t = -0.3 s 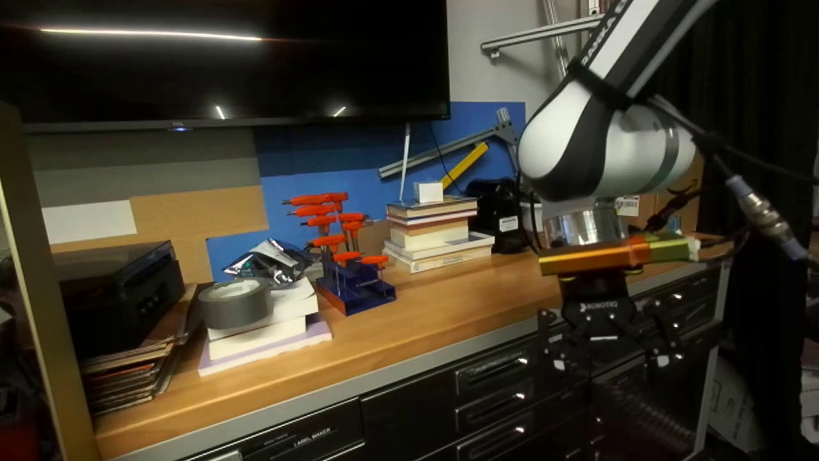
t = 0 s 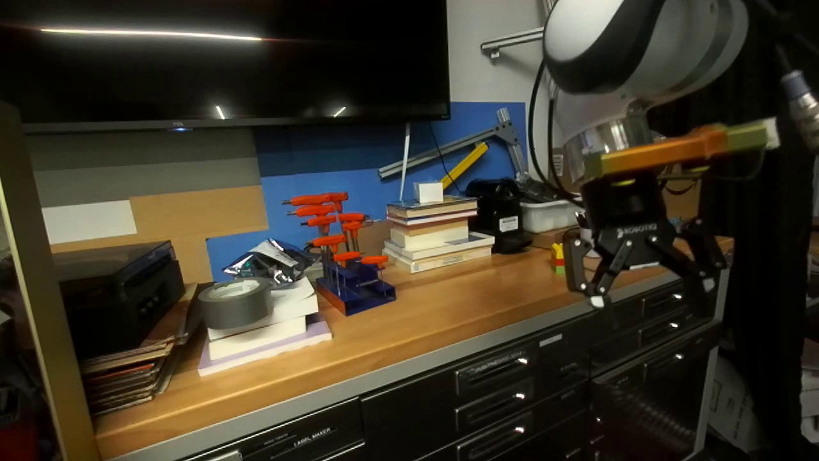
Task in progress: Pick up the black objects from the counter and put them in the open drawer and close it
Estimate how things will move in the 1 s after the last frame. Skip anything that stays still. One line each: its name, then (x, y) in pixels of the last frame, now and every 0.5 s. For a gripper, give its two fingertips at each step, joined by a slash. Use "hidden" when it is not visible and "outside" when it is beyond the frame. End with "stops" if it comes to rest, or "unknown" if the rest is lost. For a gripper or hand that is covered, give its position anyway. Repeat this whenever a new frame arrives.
gripper: (700, 313)/(617, 327) outside/(736, 211) outside/(780, 169)

